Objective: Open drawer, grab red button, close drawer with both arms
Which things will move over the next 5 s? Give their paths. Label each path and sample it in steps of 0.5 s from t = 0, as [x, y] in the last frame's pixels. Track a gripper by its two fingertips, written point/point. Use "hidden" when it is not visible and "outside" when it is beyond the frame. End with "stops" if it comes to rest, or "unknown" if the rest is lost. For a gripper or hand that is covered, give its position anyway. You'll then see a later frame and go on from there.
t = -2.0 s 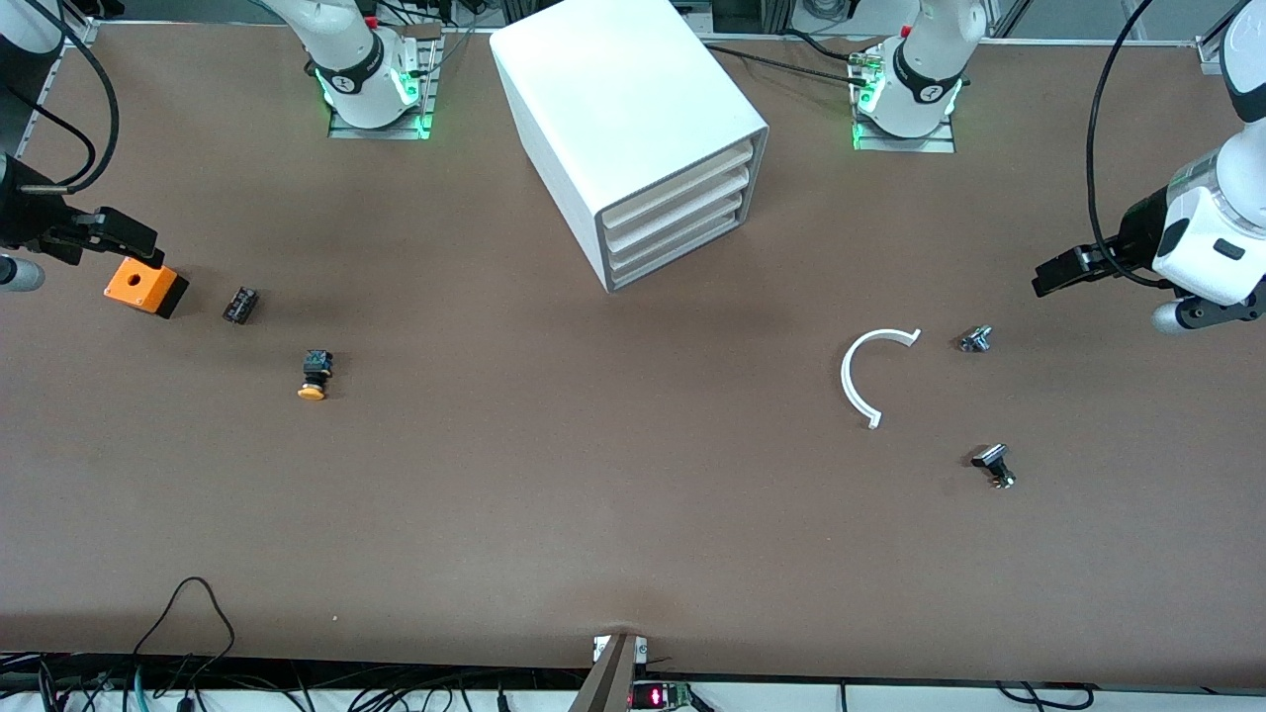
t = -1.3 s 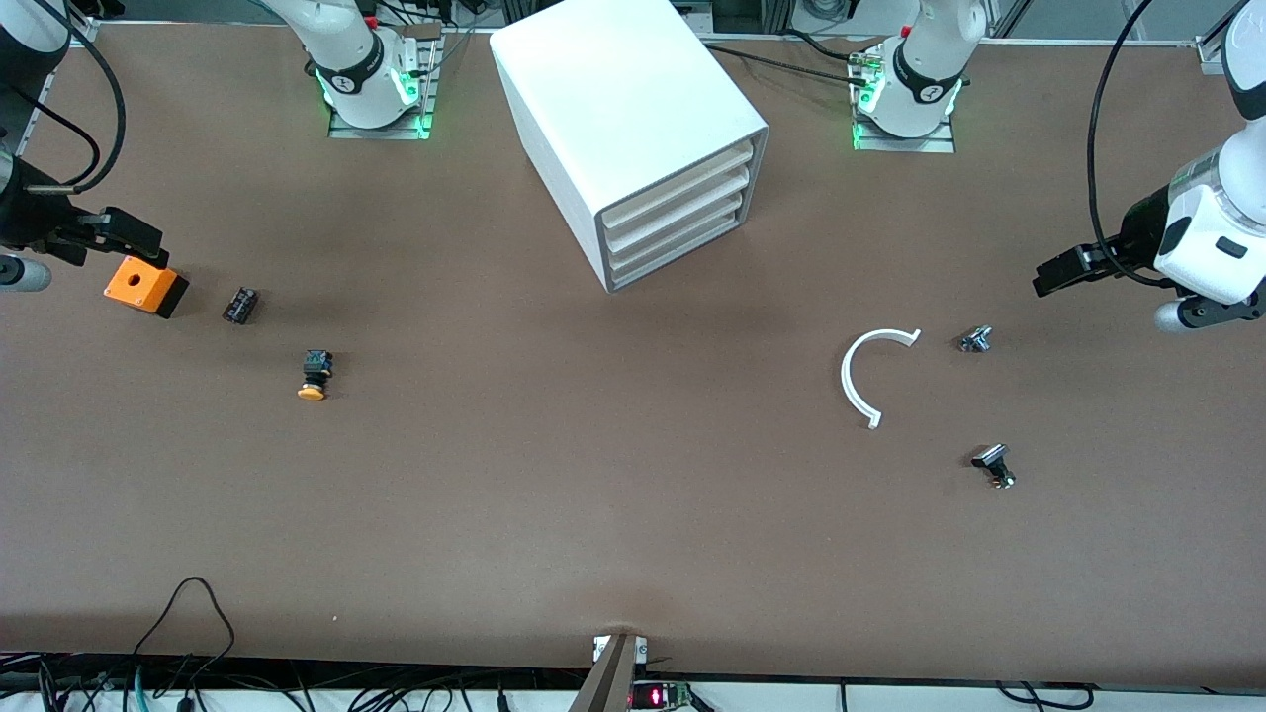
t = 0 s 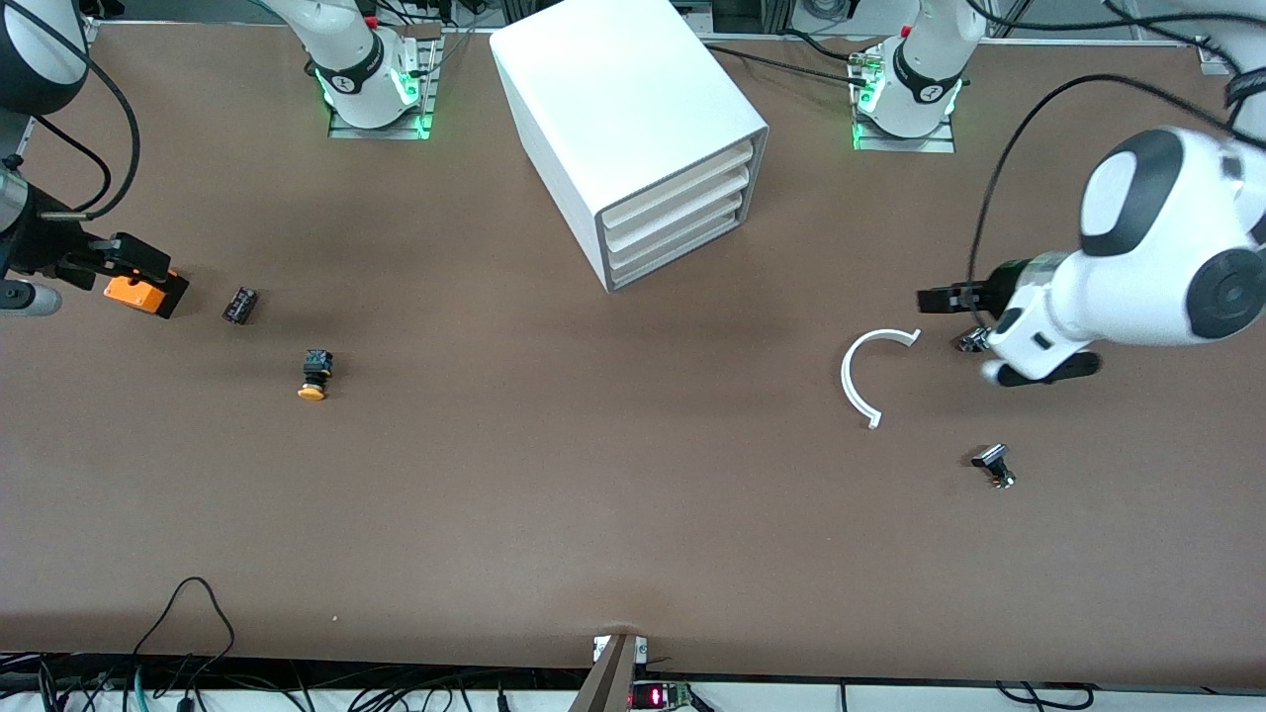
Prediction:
white drawer: [655, 162] [655, 162] [655, 162] [655, 162] [662, 175] [697, 232] [708, 251] stops
robot's left gripper: [922, 298]/[983, 290] [784, 291]/[829, 283] [735, 233]/[773, 240] [697, 197]/[733, 208] [697, 193]/[725, 203] [747, 265]/[760, 270] [759, 285]/[776, 291] [787, 327]/[829, 344] [903, 325]/[957, 345] [1041, 266]/[1121, 280] [1041, 269]/[1120, 283]
robot's right gripper: [94, 283]/[168, 286] [126, 309]/[198, 310] [173, 321]/[242, 318] [205, 329]/[274, 322] [247, 338]/[316, 326] [288, 345]/[358, 327] [432, 341]/[499, 306] [612, 328]/[663, 282] [655, 313]/[682, 258] [670, 308]/[682, 252] [686, 295]/[691, 242]

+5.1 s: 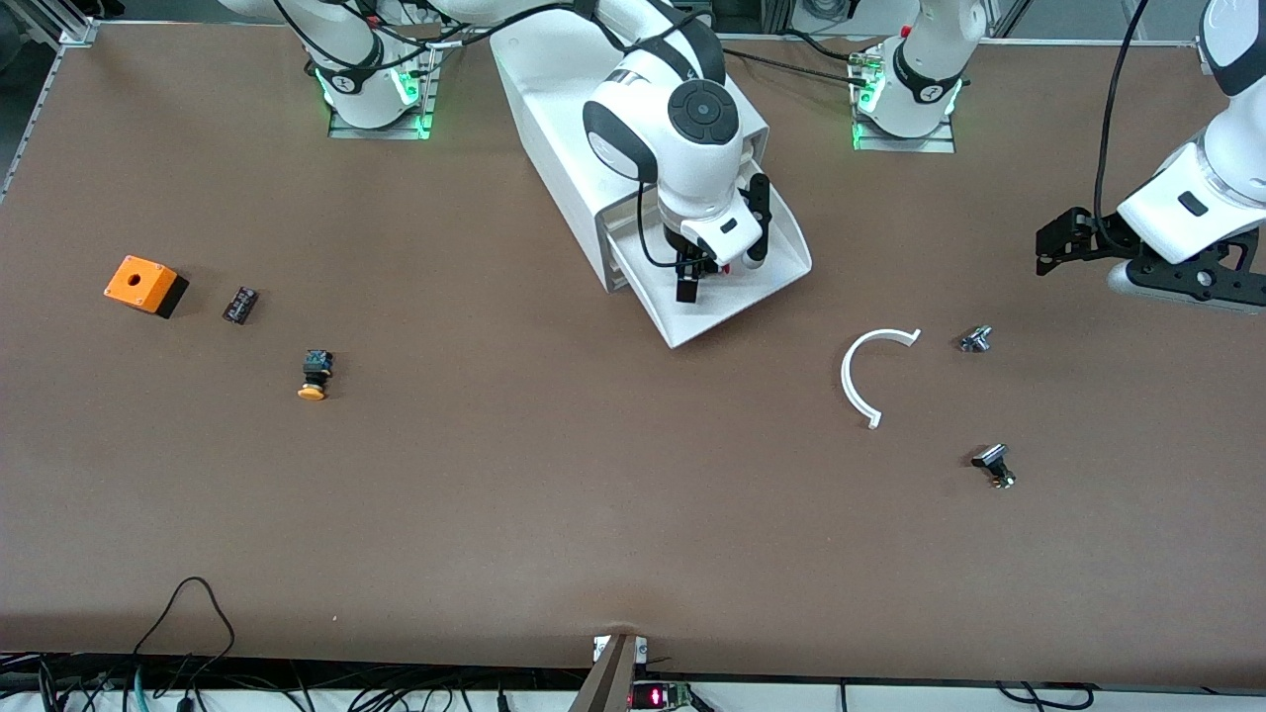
red push button: [702, 261] [702, 261] [702, 261] [708, 270] [662, 308] [537, 355] [406, 394] [394, 386] stops
robot's left gripper: [1040, 269]/[1120, 283] [1042, 268]/[1121, 281] [1044, 268]/[1124, 281] [1044, 268]/[1124, 281] [1045, 268]/[1125, 281] [1047, 269]/[1128, 281] [1039, 273]/[1119, 286] [1003, 296]/[1078, 311] [876, 350]/[939, 358] [781, 352]/[835, 349] [724, 304]/[773, 292]
robot's right gripper: [684, 297]/[689, 245] [685, 298]/[687, 247] [686, 294]/[686, 261] [690, 289]/[690, 267] [658, 317]/[662, 294] [479, 396]/[498, 376] [379, 390]/[403, 382] [372, 380]/[394, 375] [353, 384]/[401, 377] [310, 372]/[373, 366] [231, 349]/[300, 348]

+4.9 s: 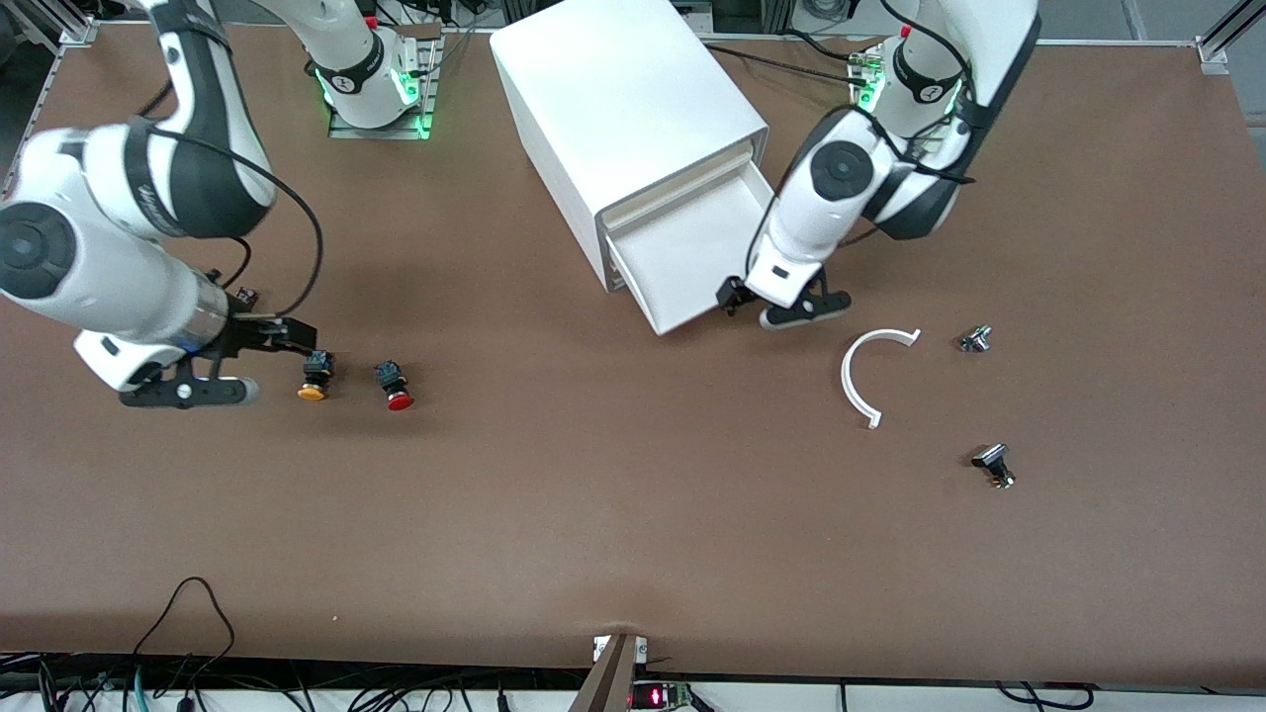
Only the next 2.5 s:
white drawer: [696, 239] [656, 165] stops
robot's left gripper: [730, 311]/[780, 300] [678, 238]/[726, 225] [683, 239]/[731, 225] [805, 338]/[858, 330] [935, 315]/[1005, 314] [1026, 271]/[1105, 279]
robot's right gripper: [238, 352]/[306, 351] [145, 327]/[221, 331] [10, 273]/[92, 290] [17, 264]/[99, 275] [36, 237]/[114, 246] [47, 250]/[126, 257]

